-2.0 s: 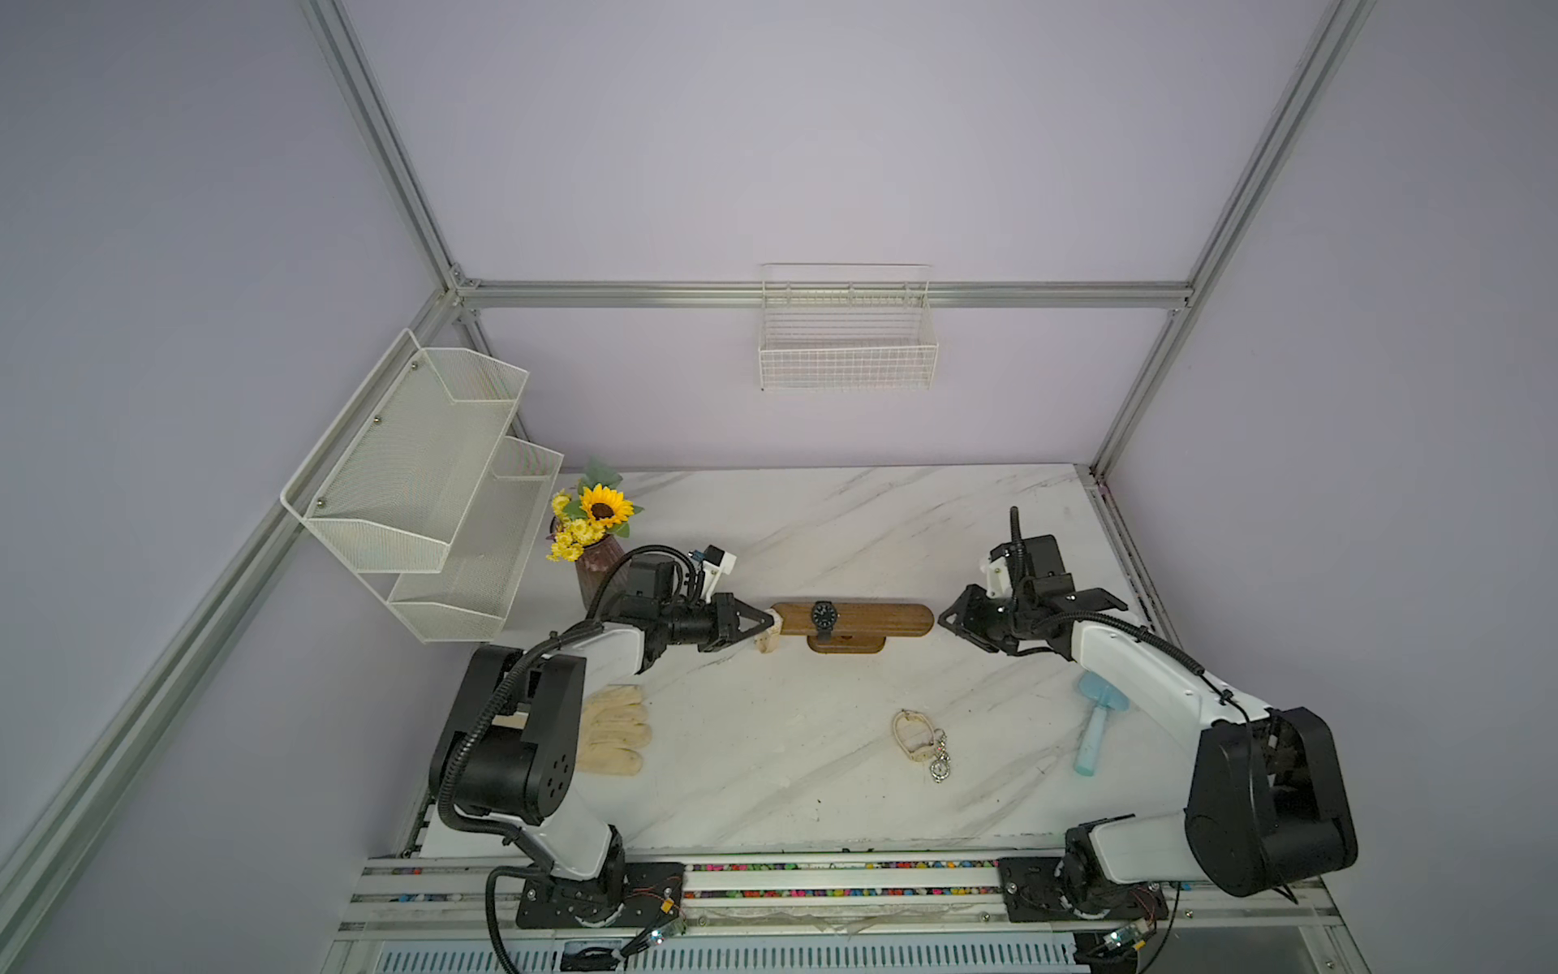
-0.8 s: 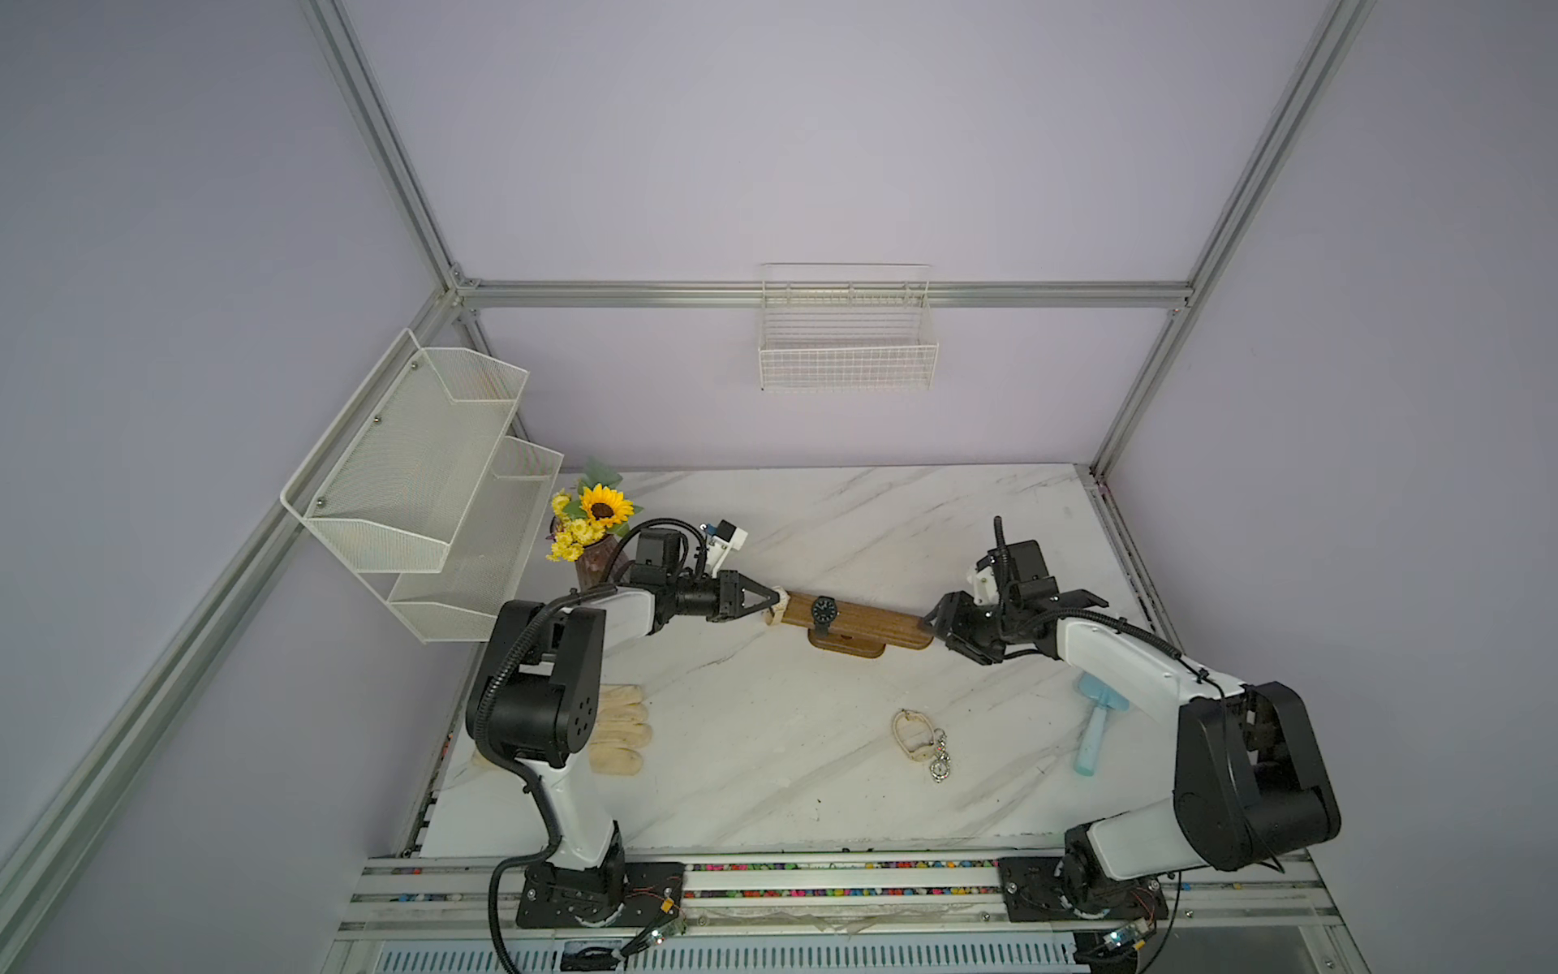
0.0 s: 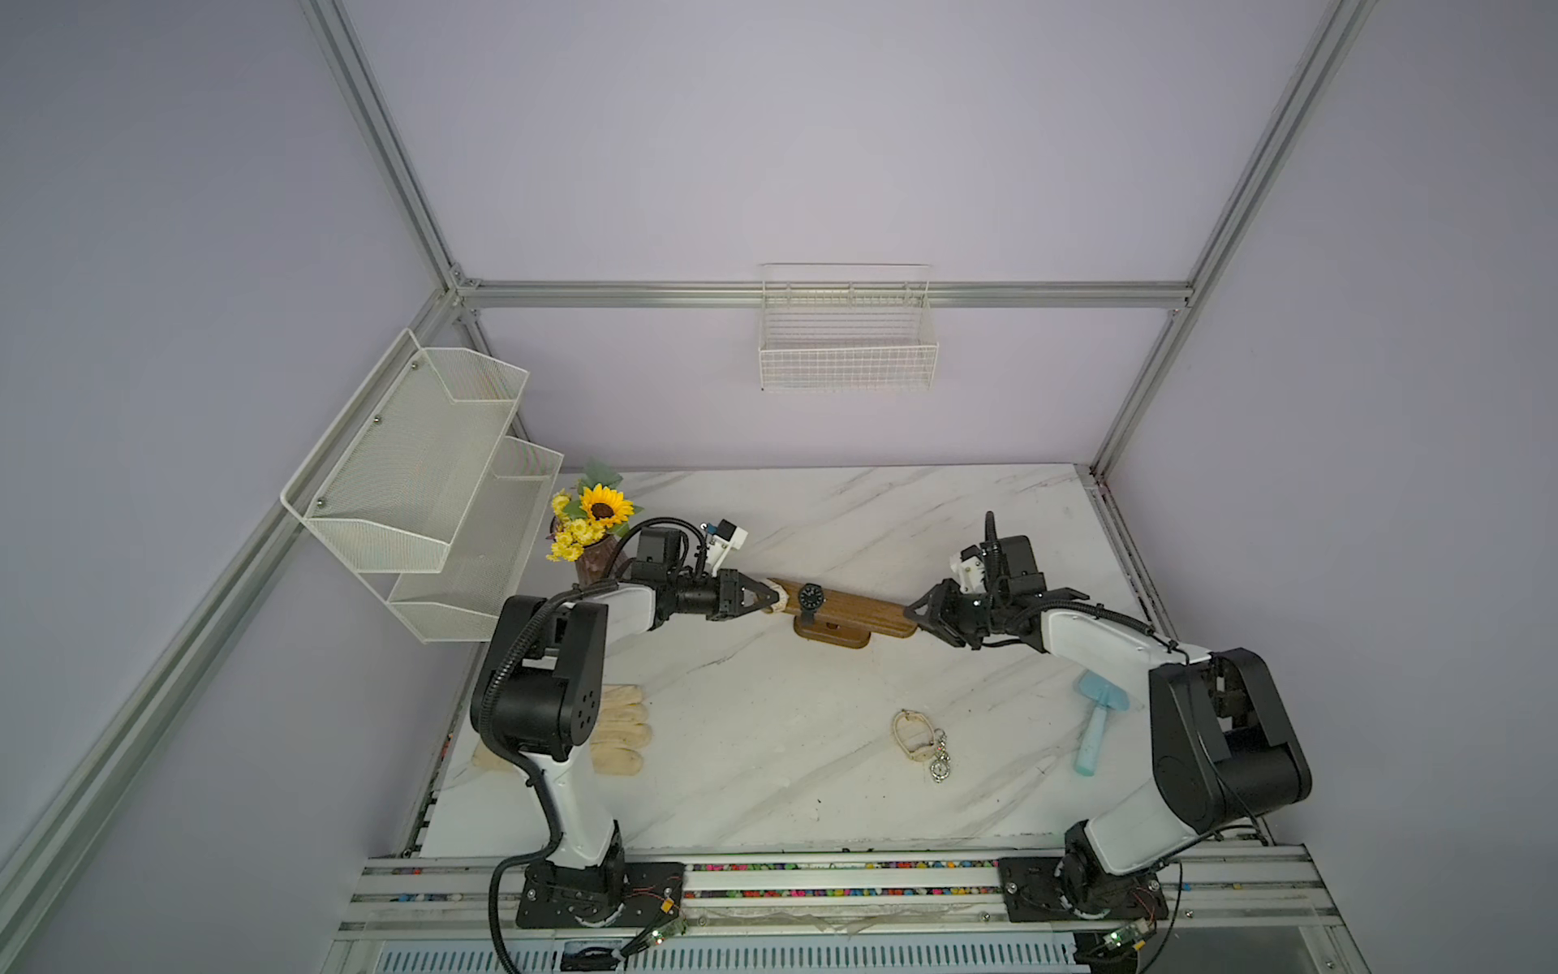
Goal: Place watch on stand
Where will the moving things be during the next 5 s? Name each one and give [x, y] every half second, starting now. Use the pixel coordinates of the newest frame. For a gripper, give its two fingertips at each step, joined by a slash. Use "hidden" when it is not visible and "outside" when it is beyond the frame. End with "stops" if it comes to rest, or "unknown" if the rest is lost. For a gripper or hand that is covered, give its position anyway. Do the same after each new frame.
beige watch: [774, 599] [774, 599] [764, 592] [768, 586] [769, 584] [768, 581] [767, 574] [767, 570] stops
robot's left gripper: [777, 599]/[778, 598] [775, 600]/[777, 599] [765, 584]/[766, 584] [765, 577]/[766, 576] [767, 571]/[768, 570] [767, 571]/[768, 571] [767, 571]/[767, 571] [766, 571]/[767, 571] [759, 569]/[760, 568] [760, 562]/[760, 561] [764, 546]/[765, 545]

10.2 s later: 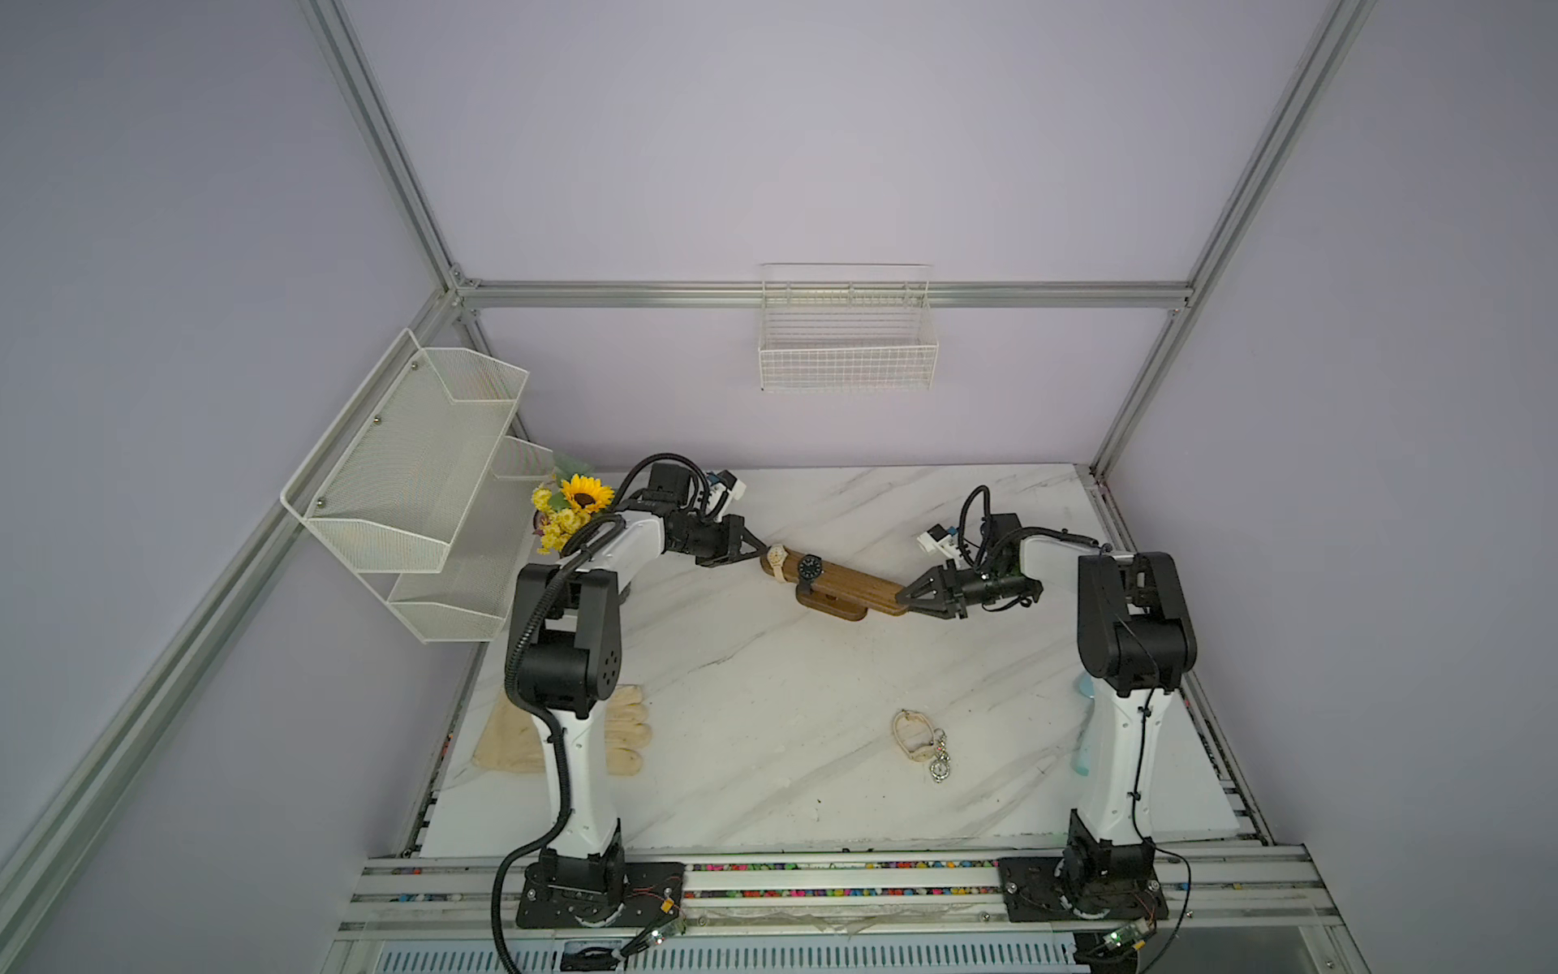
black watch: [808, 572] [808, 572] [808, 572] [808, 572] [808, 571] [808, 569] [813, 594] [815, 611] [815, 611] [815, 611] hidden
beige watch: [777, 562] [779, 562] [781, 562] [785, 563] [786, 565] [786, 565] [797, 604] [803, 631] [803, 631] [803, 631] hidden
robot's left gripper: [767, 550]/[767, 549] [767, 543]/[769, 542] [776, 542]/[776, 541] [801, 541]/[802, 541] [771, 531]/[785, 525] [776, 530]/[795, 521] [780, 532]/[798, 524] [763, 543]/[782, 534] [765, 575]/[779, 569] [826, 631]/[842, 633] [847, 662]/[863, 665]
robot's right gripper: [899, 600]/[902, 605] [899, 600]/[902, 605] [900, 599]/[902, 604] [900, 599]/[902, 604] [900, 599]/[902, 604] [899, 593]/[902, 598] [904, 592]/[911, 602] [921, 598]/[930, 605] [921, 652]/[930, 652] [936, 731]/[955, 733] [929, 728]/[943, 731]

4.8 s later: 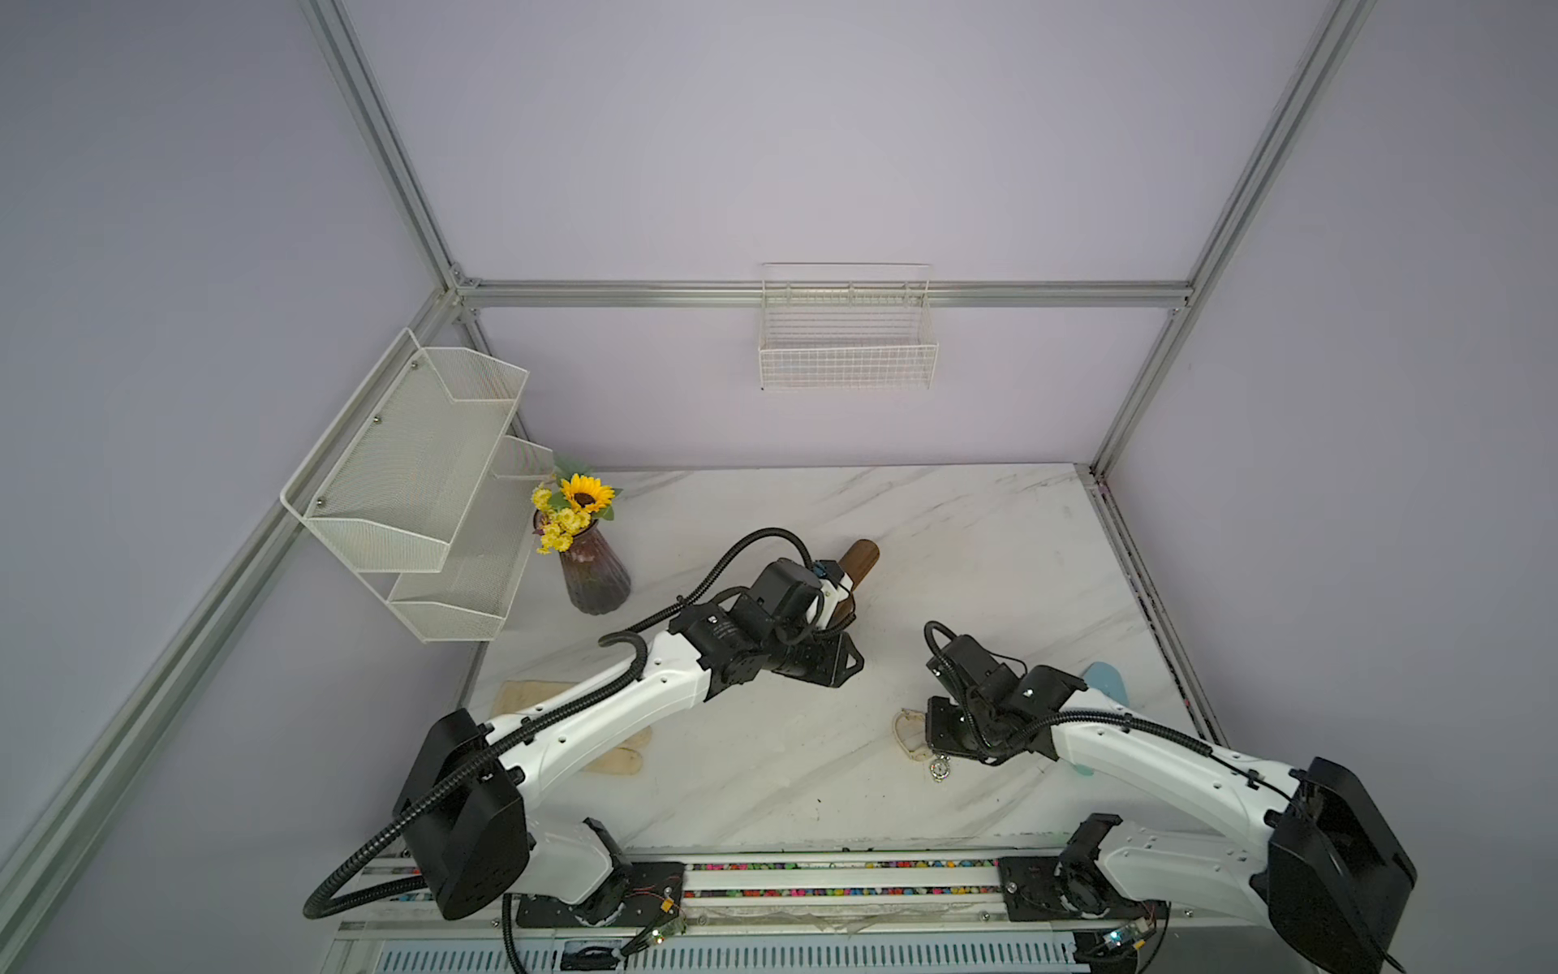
beige watch: [915, 733] [915, 733] [905, 728] [901, 726] hidden hidden [903, 728] [901, 728] [899, 693] [906, 614] [916, 588]
robot's left gripper: [847, 661]/[862, 664] [847, 670]/[864, 674] [850, 677]/[872, 681] [876, 704]/[900, 714] [899, 729]/[922, 743] [904, 731]/[922, 743] [915, 730]/[923, 736] [913, 727]/[919, 730] [912, 704]/[915, 706] [907, 590]/[910, 590] [930, 576]/[933, 576]
robot's right gripper: [928, 736]/[946, 739] [922, 718]/[930, 719] [882, 681]/[896, 684] [969, 634]/[984, 641] [1003, 647]/[1018, 655] [997, 652]/[1012, 660] [992, 650]/[1006, 658] [990, 651]/[1003, 659] [976, 648]/[991, 657] [942, 619]/[948, 627] [936, 590]/[937, 593]

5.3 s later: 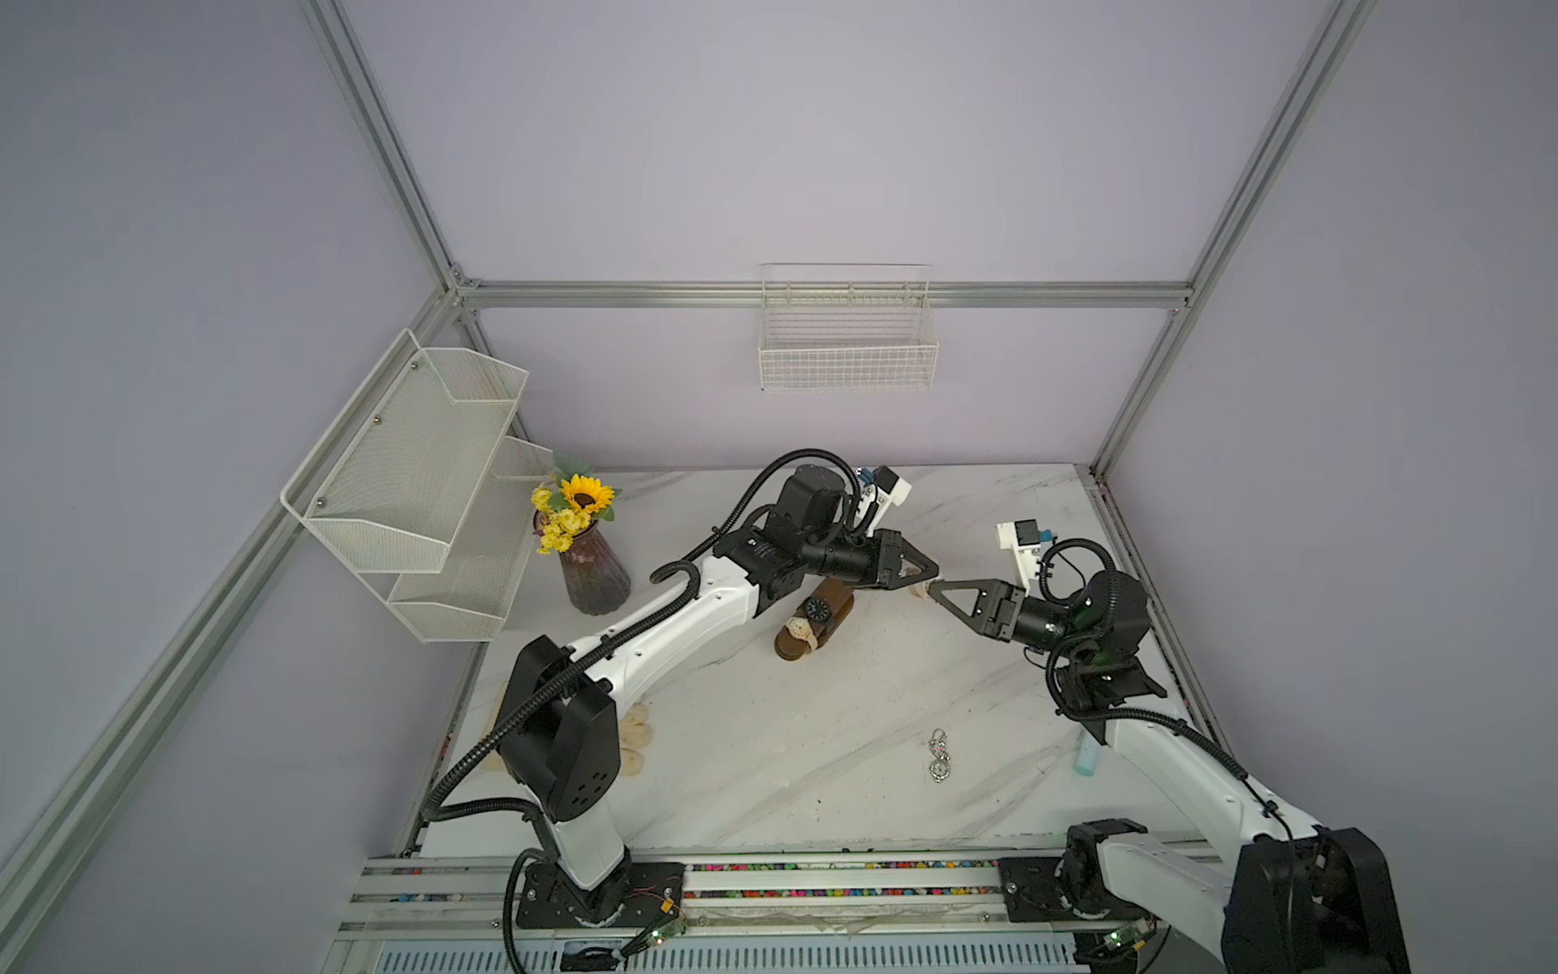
beige watch: [923, 582] [927, 587] [929, 588] [918, 576] [900, 553] [894, 551] [892, 562] [891, 575] [889, 575] [884, 576] [867, 579]
robot's left gripper: [934, 571]/[938, 570] [934, 571]/[938, 570] [928, 564]/[939, 561] [858, 598]/[876, 596] [855, 697]/[874, 698] [822, 689]/[839, 689] [790, 674]/[807, 673] [771, 669]/[788, 668] [761, 659]/[778, 657] stops
robot's right gripper: [931, 589]/[931, 590] [931, 588]/[931, 588] [931, 589]/[930, 589] [920, 566]/[921, 567] [895, 541]/[896, 542] [893, 533]/[894, 534] [889, 552]/[890, 553] [892, 576]/[892, 577] [887, 562]/[888, 564] [883, 578]/[882, 579] [872, 579]/[872, 580]

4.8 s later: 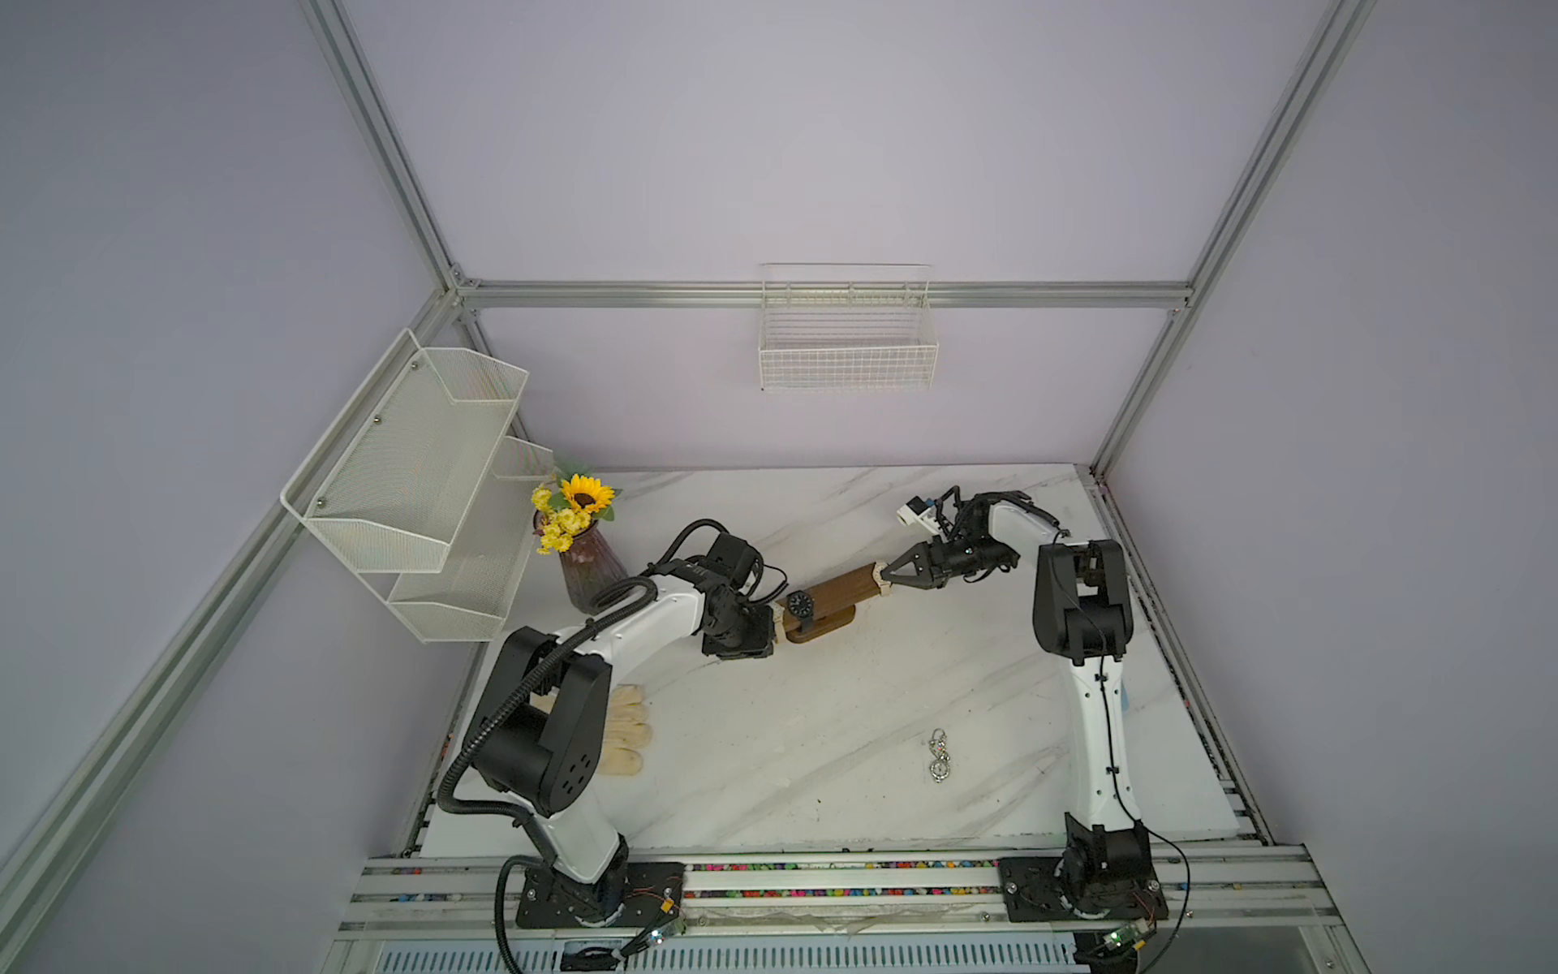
beige watch: [881, 577] [845, 582] [837, 575] [842, 574] [844, 572] [845, 572] [849, 588] stops
robot's left gripper: [755, 652]/[772, 651] [753, 655]/[770, 653] [753, 654]/[769, 653] [752, 654]/[768, 653] [751, 648]/[768, 647] [750, 648]/[767, 647] [744, 646]/[761, 644] [736, 639]/[757, 638] [765, 566]/[785, 566] [821, 549]/[836, 548] [833, 555]/[846, 554]
robot's right gripper: [881, 575]/[881, 576] [845, 586]/[845, 587] [836, 578]/[839, 582] [857, 570]/[864, 574] [884, 541]/[895, 547] [852, 526]/[854, 527] [849, 562]/[849, 563] [882, 552]/[883, 552] [899, 600]/[900, 600] [865, 628]/[866, 628] [847, 605]/[848, 605]

